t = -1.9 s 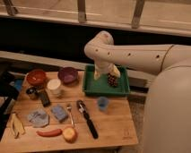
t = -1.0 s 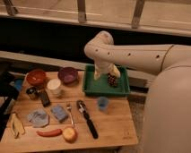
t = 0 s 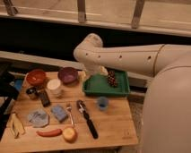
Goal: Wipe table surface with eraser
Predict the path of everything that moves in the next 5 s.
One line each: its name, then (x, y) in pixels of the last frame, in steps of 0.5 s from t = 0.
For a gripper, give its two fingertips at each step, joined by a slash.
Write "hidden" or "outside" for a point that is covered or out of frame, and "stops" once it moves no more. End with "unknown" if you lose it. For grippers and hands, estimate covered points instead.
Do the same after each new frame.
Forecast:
robot's right gripper: (88, 80)/(109, 74) (65, 86)/(85, 77) (65, 87)/(85, 78) (42, 102)/(61, 91) (37, 107)/(56, 93) (35, 109)/(53, 96) (33, 108)/(51, 96) (35, 106)/(52, 95) (36, 105)/(53, 95) (43, 103)/(50, 99) (46, 101)/(47, 100)

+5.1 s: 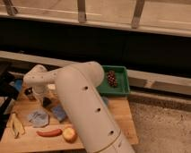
black eraser: (44, 99) (48, 99) (50, 94) (49, 97) (41, 100) (43, 99) (51, 100) (58, 93) (60, 94) (62, 95) (65, 89)
white plastic bottle: (52, 87) (56, 88) (56, 87) (56, 87) (49, 87) (48, 88) hidden (46, 90) stops
robot's right gripper: (46, 101)/(47, 100) (50, 101)/(51, 100) (52, 96)/(53, 95) (50, 98)/(51, 98) (42, 101)/(43, 100) (44, 101)/(45, 100) (51, 103)/(52, 102) (59, 95)/(60, 94) (59, 94)/(60, 93) (65, 97)/(66, 97) (67, 90)/(68, 89)

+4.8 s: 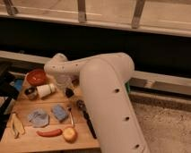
black eraser: (67, 90) (61, 86) (62, 92) (61, 93) (57, 89) (58, 91) (63, 91) (58, 90) (58, 92) (65, 93) (62, 92)
robot's right gripper: (68, 93)/(69, 92) (63, 88)/(64, 87) (62, 98)/(63, 97) (63, 94)/(64, 93) (56, 88)/(57, 88) (61, 95)/(62, 95) (67, 94)/(68, 94) (56, 90)/(57, 89) (57, 93)/(58, 93) (67, 95)/(69, 95) (63, 91)/(64, 91)

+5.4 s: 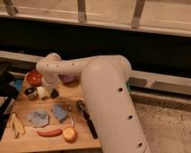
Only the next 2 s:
black eraser: (53, 91) (61, 93) (70, 93) (69, 95) (68, 96)
robot's right gripper: (53, 93)/(54, 92) (60, 95)/(61, 94) (70, 94)/(71, 94) (60, 97)/(61, 97) (65, 99)/(66, 99)

